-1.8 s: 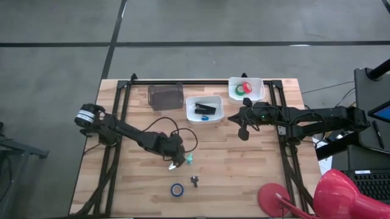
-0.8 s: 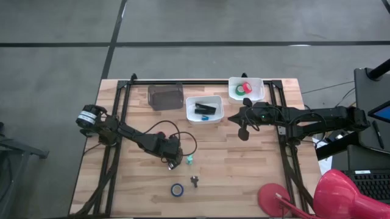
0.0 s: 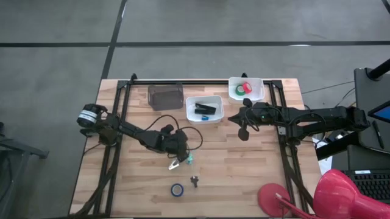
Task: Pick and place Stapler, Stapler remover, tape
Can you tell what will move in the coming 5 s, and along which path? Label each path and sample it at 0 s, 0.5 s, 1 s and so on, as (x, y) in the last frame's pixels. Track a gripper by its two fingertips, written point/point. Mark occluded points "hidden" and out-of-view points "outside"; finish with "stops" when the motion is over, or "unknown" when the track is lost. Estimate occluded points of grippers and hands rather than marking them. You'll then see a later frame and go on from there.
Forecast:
robot's left gripper: (184, 139)/(186, 142) (188, 137)/(189, 138) (183, 136)/(188, 142) (181, 137)/(186, 143) (181, 137)/(185, 141) (184, 138)/(185, 139) (196, 129)/(197, 130) (196, 111)/(198, 113) (194, 111)/(197, 114) (192, 118)/(196, 122) (165, 138)/(168, 144)

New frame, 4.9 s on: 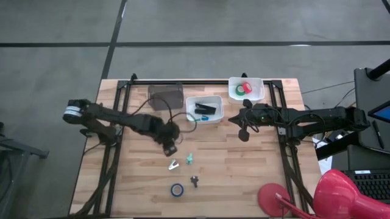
pink tape roll: hidden hidden hidden hidden (202, 137) (204, 136) (204, 137) (204, 137) (213, 124) (224, 109) (235, 93)
robot's left gripper: (170, 138)/(173, 144) (160, 138)/(164, 144) (167, 141)/(169, 144) (184, 142)/(185, 144) (201, 140)/(201, 142) (201, 138)/(201, 141) (201, 139)/(201, 142) stops
robot's right gripper: (229, 120)/(229, 120) (228, 120)/(228, 120) (228, 120)/(228, 120) (228, 120)/(228, 119) (224, 126)/(224, 126) (217, 132)/(216, 125) (207, 137)/(205, 128) (203, 135)/(202, 127) (200, 132)/(200, 131) (211, 123)/(211, 121) (237, 92)/(238, 91)

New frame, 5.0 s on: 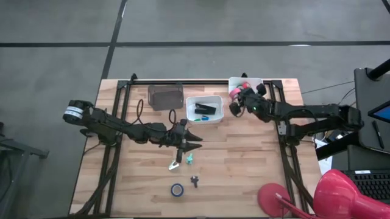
blue tape roll: (177, 190) (177, 190) (177, 190) (177, 190) (177, 190) (177, 190) (178, 188) (182, 178) (191, 145) (200, 140) (200, 140)
robot's left gripper: (201, 139)/(201, 144) (201, 139)/(201, 144) (201, 139)/(201, 144) (197, 149)/(197, 154) (175, 176)/(175, 181) (177, 182)/(177, 187) (179, 181)/(180, 186) (183, 174)/(183, 176) (188, 139)/(189, 141) (196, 132)/(197, 134) (197, 133)/(198, 135)
robot's right gripper: (237, 92)/(238, 91) (242, 90)/(244, 90) (240, 92)/(245, 89) (234, 94)/(241, 90) (226, 106)/(230, 100) (226, 106)/(230, 100) (226, 106)/(230, 101) (223, 111)/(227, 105) (218, 136)/(217, 129) (211, 147)/(207, 139) (204, 151)/(200, 144)

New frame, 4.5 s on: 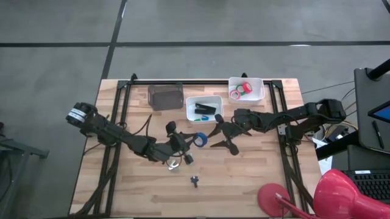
blue tape roll: (200, 140) (200, 140) hidden hidden hidden hidden hidden hidden hidden (243, 96) (243, 96)
robot's left gripper: (196, 132)/(197, 134) (197, 133)/(198, 135) (197, 132)/(198, 135) (195, 131)/(199, 136) (195, 131)/(198, 136) (194, 132)/(198, 137) (194, 133)/(197, 138) (193, 137)/(196, 142) (196, 159)/(197, 165) (196, 164)/(197, 169) (197, 170)/(198, 175)
robot's right gripper: (211, 147)/(207, 139) (204, 151)/(200, 144) (201, 148)/(200, 146) (214, 121)/(214, 119) (236, 96)/(238, 95) (239, 97)/(241, 96) (238, 97)/(244, 94) (231, 101)/(238, 96) (220, 117)/(220, 117) (227, 136)/(227, 136) (238, 132)/(238, 132)

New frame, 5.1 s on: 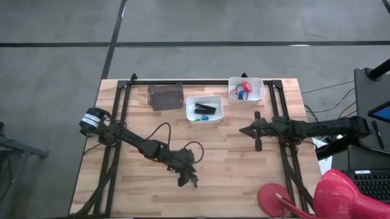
black staple remover: (194, 181) (194, 182) (193, 183) (193, 184) (194, 182) (195, 167) (192, 148) hidden hidden hidden hidden
robot's left gripper: (196, 172)/(197, 177) (198, 177)/(198, 181) (200, 181)/(200, 186) (195, 182)/(195, 186) (196, 183)/(196, 185) (197, 173)/(197, 176) (187, 128)/(188, 130) (174, 94)/(175, 95) (167, 91)/(168, 91) (165, 95)/(167, 96) (163, 93)/(169, 96)

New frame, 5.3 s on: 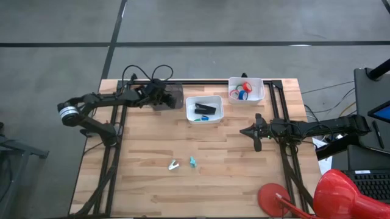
teal staple remover: (193, 162) (193, 162) (193, 162) (193, 162) (193, 162) (193, 162) (193, 162) (193, 161) (192, 158) (186, 141) (176, 115)
robot's left gripper: (168, 95)/(173, 97) (162, 93)/(168, 97) (183, 118)/(184, 124) (186, 145)/(186, 154) (194, 158)/(194, 166) (194, 158)/(193, 166) (193, 160)/(192, 165) (193, 163)/(193, 164) (192, 159)/(192, 159) (184, 144)/(184, 144) (175, 116)/(175, 116)

